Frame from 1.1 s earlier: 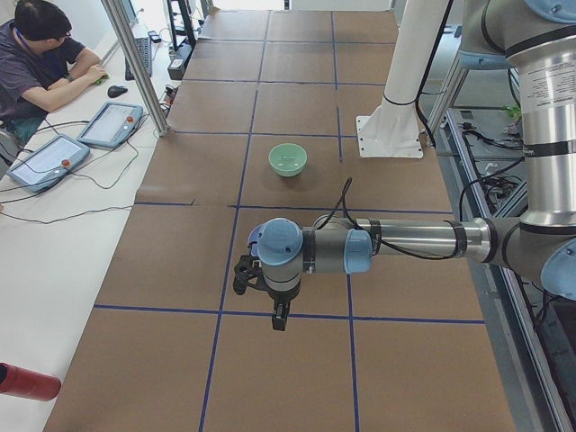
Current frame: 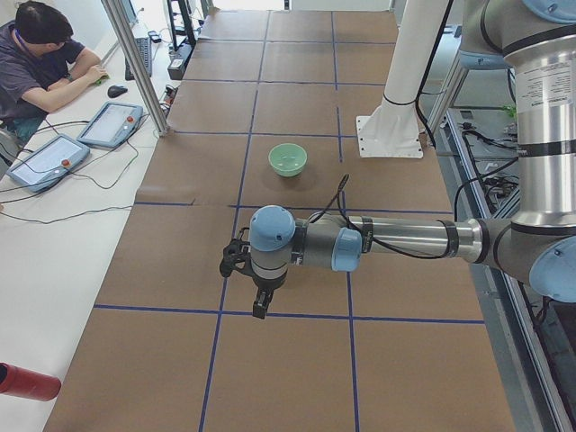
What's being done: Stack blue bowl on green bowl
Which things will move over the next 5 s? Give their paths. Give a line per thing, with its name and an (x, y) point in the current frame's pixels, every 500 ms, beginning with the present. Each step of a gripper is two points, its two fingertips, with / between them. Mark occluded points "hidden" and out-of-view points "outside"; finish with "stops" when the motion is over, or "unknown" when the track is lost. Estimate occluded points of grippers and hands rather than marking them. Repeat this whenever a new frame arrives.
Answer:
blue bowl: hidden hidden (268, 246) (268, 246) (269, 244) (271, 224) (274, 186) (276, 148) (279, 149) (282, 152) (286, 155)
robot gripper: (258, 319)/(260, 311) (259, 299)/(261, 290) (262, 283)/(264, 274) (269, 277)/(270, 268) (271, 272)/(271, 266) (275, 248)/(275, 243) (281, 204)/(281, 200) (288, 161)/(287, 157) (290, 161)/(289, 157) (293, 164)/(291, 160) (296, 167)/(294, 163)

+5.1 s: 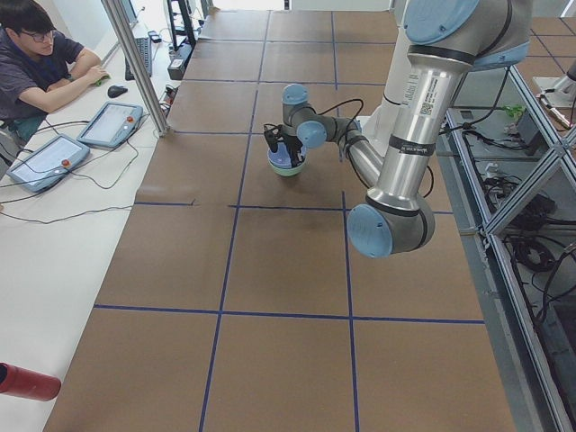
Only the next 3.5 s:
robot gripper: (296, 167)/(294, 164) (299, 167)/(294, 160) (281, 198)/(280, 191) (261, 234)/(263, 227) (269, 276)/(271, 268) (280, 318)/(281, 309) (284, 332)/(285, 323) (284, 330)/(285, 322)

